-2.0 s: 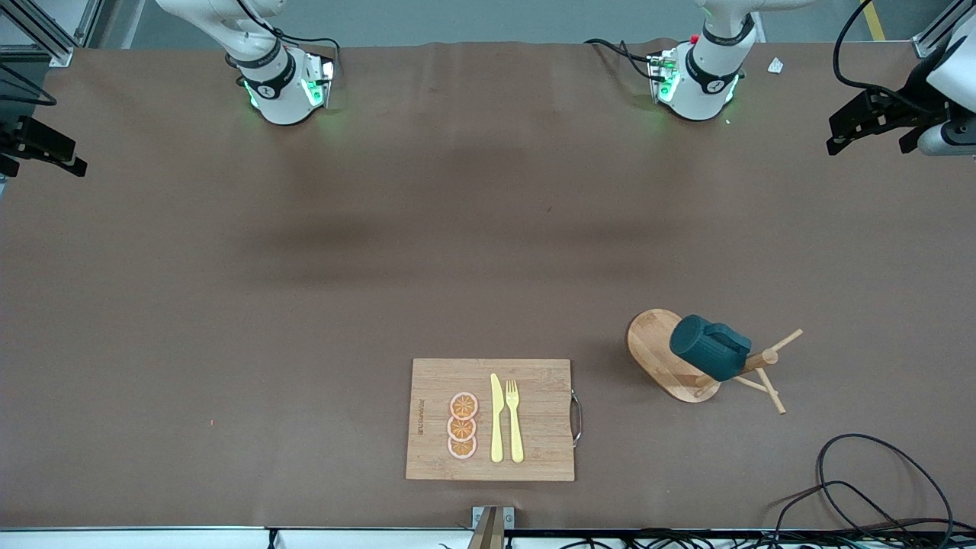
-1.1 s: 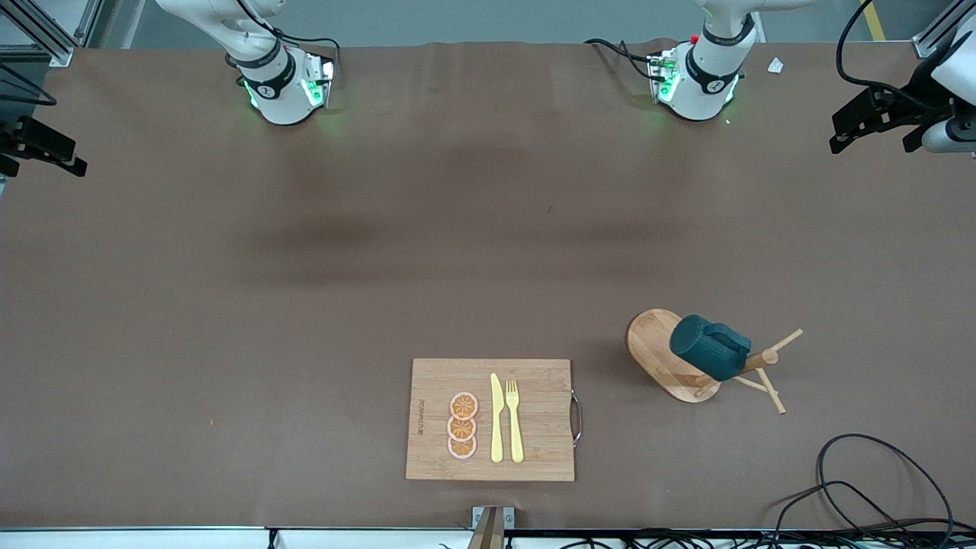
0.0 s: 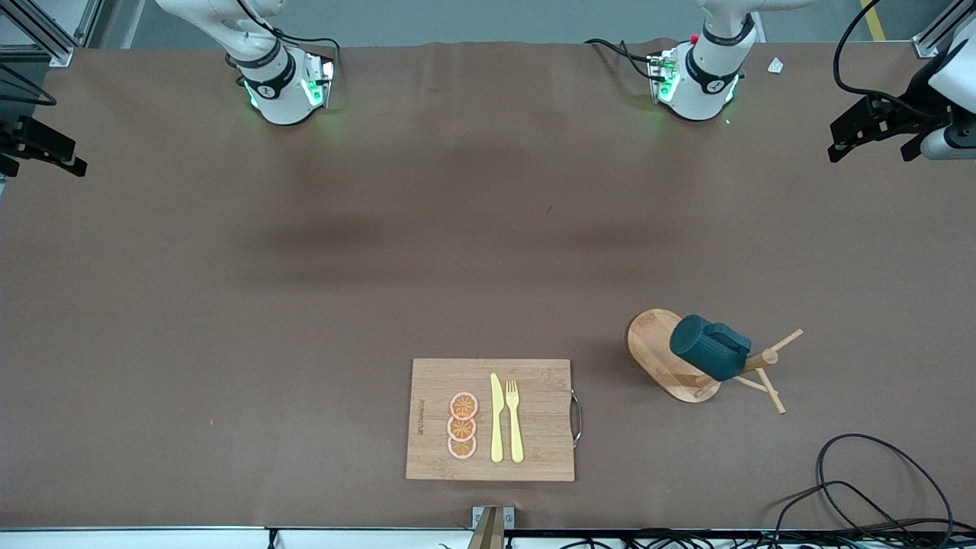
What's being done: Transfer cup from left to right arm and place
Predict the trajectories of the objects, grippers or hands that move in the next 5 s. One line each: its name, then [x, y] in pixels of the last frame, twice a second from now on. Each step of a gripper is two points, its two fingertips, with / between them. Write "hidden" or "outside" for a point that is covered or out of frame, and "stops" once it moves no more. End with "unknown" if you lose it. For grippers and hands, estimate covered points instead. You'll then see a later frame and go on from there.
dark teal cup: [711, 346] [711, 346] [711, 346] [711, 346] [711, 346] [711, 346] [711, 346] [709, 346] [708, 346] [639, 343] [563, 340]
robot's left gripper: [833, 157]/[900, 156] [820, 204]/[880, 198] [786, 258]/[832, 240] [757, 328]/[783, 295] [725, 359]/[733, 312] [720, 363]/[728, 316] [711, 366]/[719, 320] [702, 368]/[710, 322] [701, 366]/[708, 327] [677, 365]/[686, 325] [585, 330]/[609, 298]

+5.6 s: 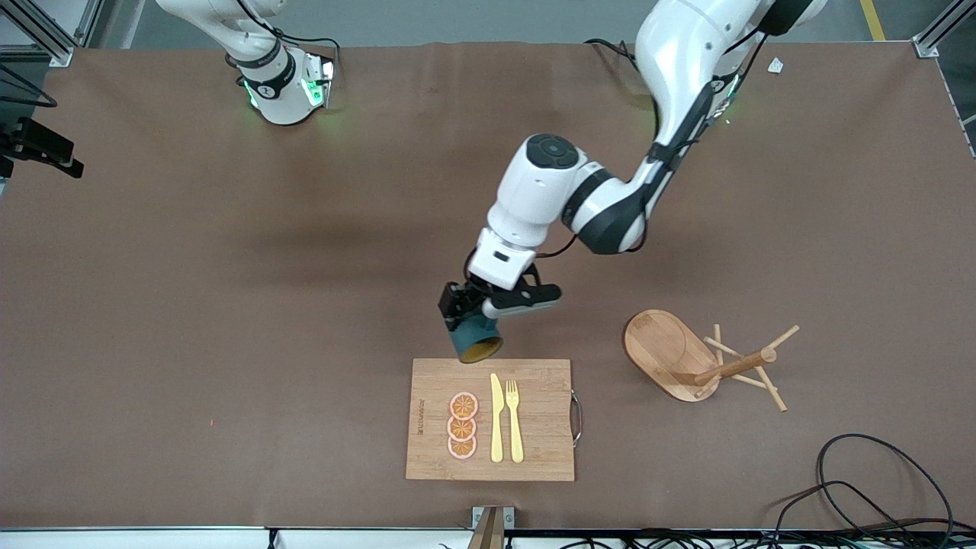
dark teal cup: [474, 335] [450, 317] [425, 299] [406, 279] [408, 265] stops
robot's left gripper: [451, 327]/[489, 320] [415, 320]/[452, 327] [399, 288]/[433, 295] [392, 274]/[426, 279] [395, 263]/[427, 266] [402, 263]/[437, 265] [389, 247]/[427, 248] [390, 203]/[430, 192] [404, 184]/[449, 166] [465, 225]/[513, 200] [542, 269]/[594, 243]
robot's right gripper: [13, 172]/[79, 172] [13, 172]/[79, 172] [13, 172]/[79, 172] [13, 172]/[79, 172] [5, 171]/[72, 171] [0, 179]/[68, 180] [41, 232]/[101, 233] [92, 264]/[146, 268] [194, 273]/[242, 281] [280, 273]/[323, 281] [332, 266]/[373, 272]

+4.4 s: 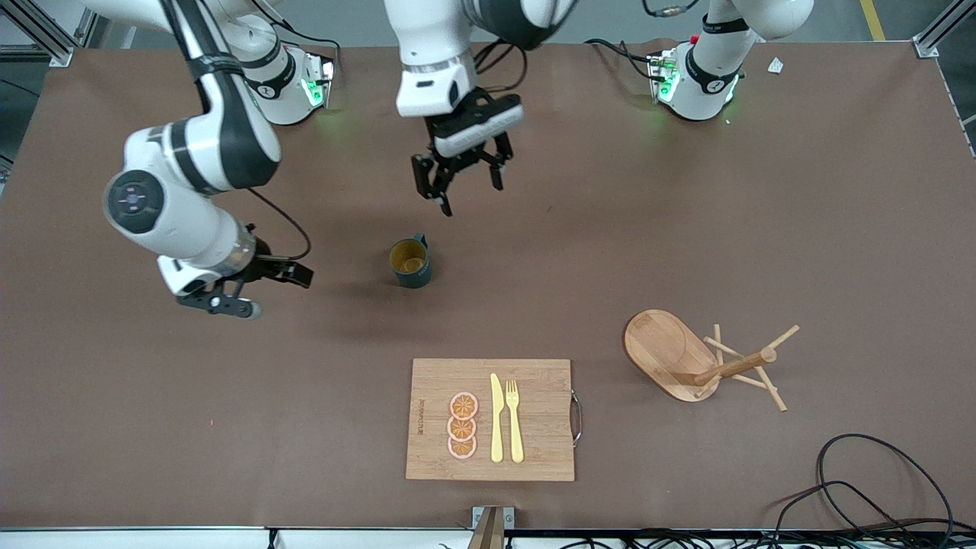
dark teal cup: [410, 262] [410, 262] [410, 262] [409, 263] [396, 265] [334, 274] [271, 284] [230, 288] [211, 287] [220, 294] [220, 294]
robot's left gripper: [449, 214]/[495, 190] [520, 258]/[570, 232] [638, 288]/[698, 267] [756, 267]/[822, 252] [820, 220]/[891, 211] [848, 203]/[916, 198] stops
robot's right gripper: [262, 274]/[306, 283] [325, 267]/[367, 273] [357, 265]/[397, 270] [376, 262]/[401, 265] [378, 264]/[380, 264] [312, 282]/[314, 281] [236, 300]/[237, 298] [213, 303]/[214, 302] [202, 301]/[201, 300] [215, 306]/[214, 305] [217, 313]/[214, 289]

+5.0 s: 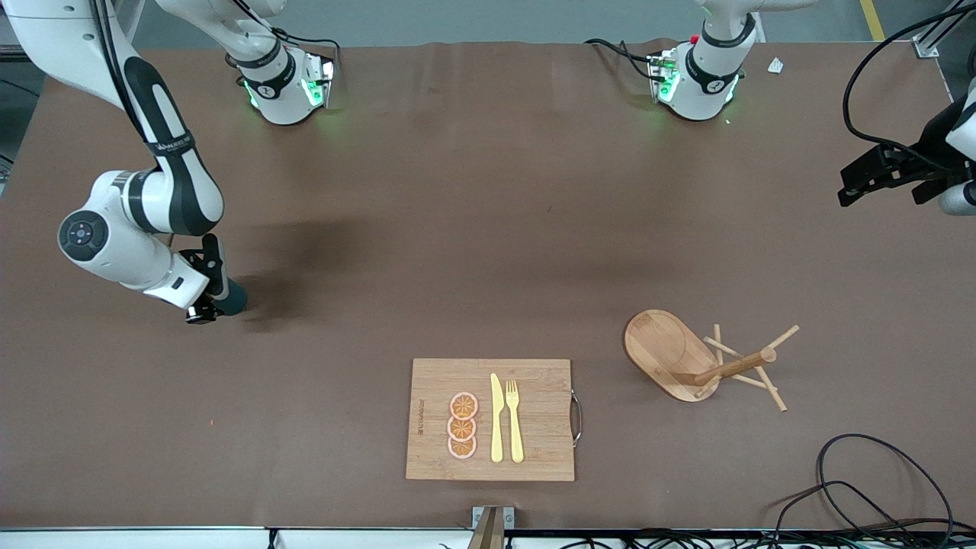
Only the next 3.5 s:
robot's right gripper: [217, 313]/[214, 290] [188, 319]/[206, 278] [137, 301]/[177, 268] [98, 272]/[152, 260] [58, 255]/[118, 248] [37, 223]/[100, 221] [24, 181]/[89, 179] [23, 177]/[88, 174]

